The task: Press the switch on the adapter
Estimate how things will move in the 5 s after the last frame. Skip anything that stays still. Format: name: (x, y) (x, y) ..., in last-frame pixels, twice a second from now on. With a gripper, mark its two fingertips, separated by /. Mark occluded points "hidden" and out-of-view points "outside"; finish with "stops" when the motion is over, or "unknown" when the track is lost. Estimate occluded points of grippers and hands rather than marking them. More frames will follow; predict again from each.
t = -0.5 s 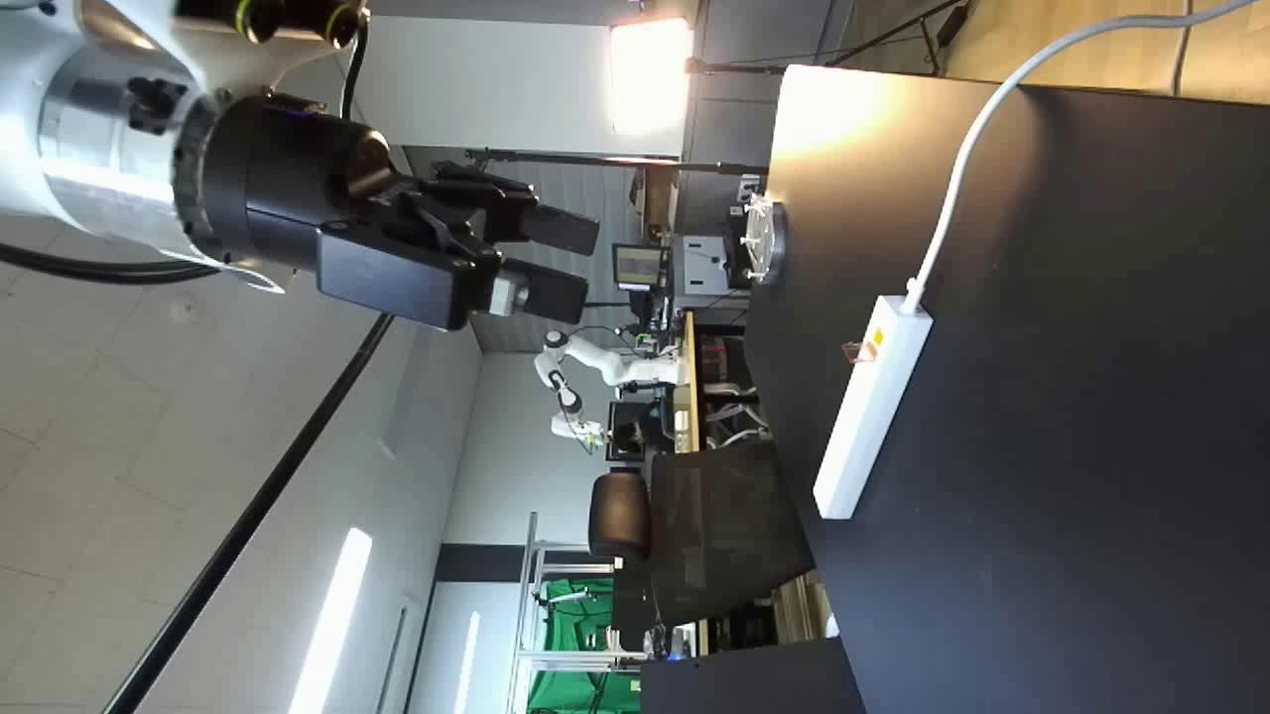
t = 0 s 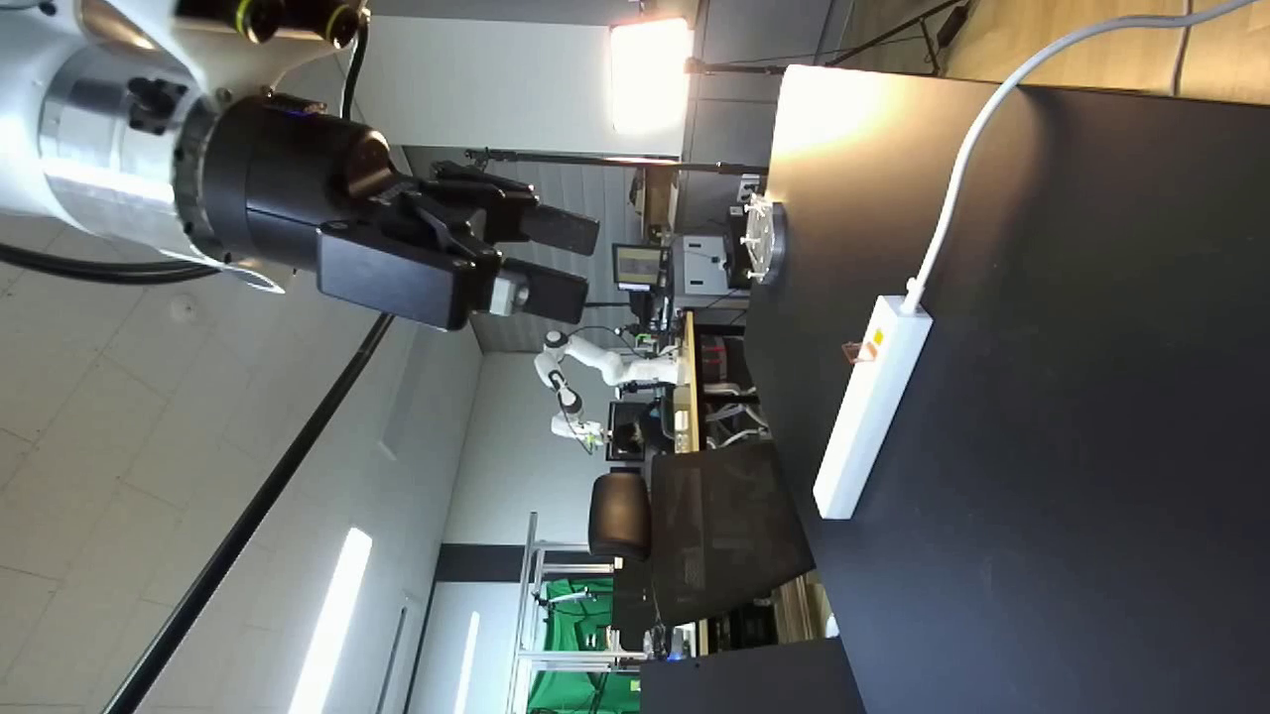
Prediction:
black gripper: (583, 301)/(595, 238) (652, 313)/(659, 265) (721, 324)/(723, 292) (779, 333)/(777, 315) (792, 333)/(792, 324) (798, 333)/(798, 327) (816, 325)/(816, 319) (849, 323)/(849, 317) (867, 329)/(867, 324) (876, 339)/(876, 331) (881, 341)/(881, 333)

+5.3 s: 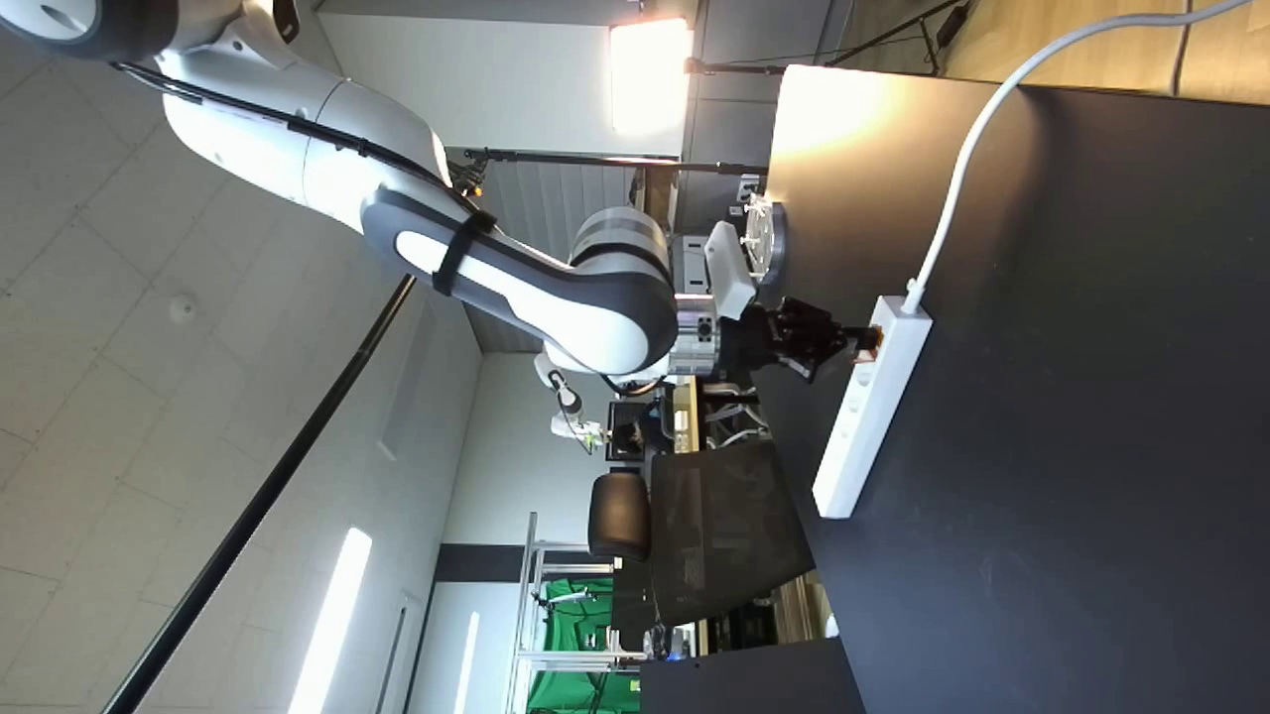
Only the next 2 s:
black gripper: (881, 341)/(881, 333) (879, 347)/(879, 339) (877, 353)/(877, 345) (823, 369)/(823, 355) (814, 371)/(810, 331)

